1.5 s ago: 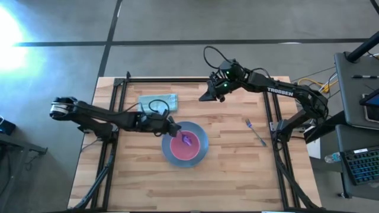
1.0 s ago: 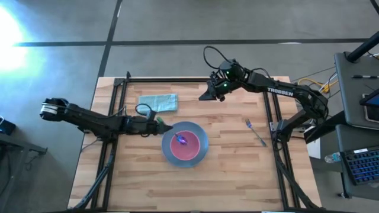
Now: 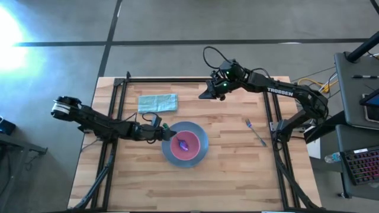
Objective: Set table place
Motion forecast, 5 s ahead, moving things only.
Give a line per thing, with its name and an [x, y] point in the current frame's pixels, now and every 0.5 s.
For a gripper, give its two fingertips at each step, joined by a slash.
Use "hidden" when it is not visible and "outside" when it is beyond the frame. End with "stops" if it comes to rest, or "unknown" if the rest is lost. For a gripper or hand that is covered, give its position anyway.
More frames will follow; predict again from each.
iridescent metal fork: [256, 133] [256, 133] [256, 133] [256, 133] [256, 133] [256, 133] [256, 133] [256, 133] [254, 133] [244, 136] [224, 139]
robot's left gripper: [177, 132]/[177, 132] [176, 132]/[178, 132] [171, 133]/[173, 134] [163, 130]/[164, 130] [154, 120]/[155, 120] [152, 118]/[153, 118] [152, 118]/[153, 118] [151, 116]/[152, 116] [152, 116]/[152, 116] [151, 116]/[152, 116] [146, 115]/[148, 116]
robot's right gripper: [200, 97]/[200, 97] [200, 97]/[200, 98] [200, 98]/[200, 98] [200, 98]/[200, 98] [229, 113]/[229, 112] [256, 129]/[257, 128] [248, 132]/[252, 129] [250, 134]/[255, 131] [251, 132]/[252, 131] [243, 133]/[243, 133] [224, 135]/[224, 135]

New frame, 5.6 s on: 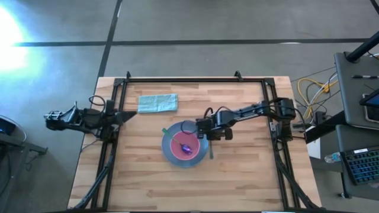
robot's left gripper: [137, 113]/[138, 113] [136, 113]/[137, 114] [135, 111]/[136, 112] [135, 110]/[136, 110] [134, 105]/[135, 105] [140, 106]/[140, 106] stops
robot's right gripper: [210, 140]/[211, 140] [214, 141]/[215, 141] [213, 141]/[216, 141] [212, 135]/[216, 135] [223, 112]/[227, 112] [211, 128]/[211, 128] [209, 127]/[209, 127] [209, 128]/[209, 128] [211, 128]/[211, 128] [196, 120]/[196, 120] [212, 88]/[212, 88]

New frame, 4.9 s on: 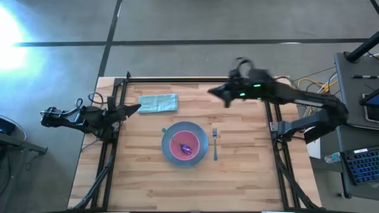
robot's left gripper: [143, 106]/[143, 106] [132, 107]/[131, 110] [125, 106]/[124, 109] [137, 114]/[136, 117] [145, 121]/[145, 124] [151, 124]/[151, 127] stops
robot's right gripper: [208, 93]/[208, 93] [235, 110]/[235, 110] [252, 109]/[252, 109] [271, 113]/[271, 113] [266, 118]/[266, 118] [249, 122]/[249, 122] [243, 125]/[243, 125] stops

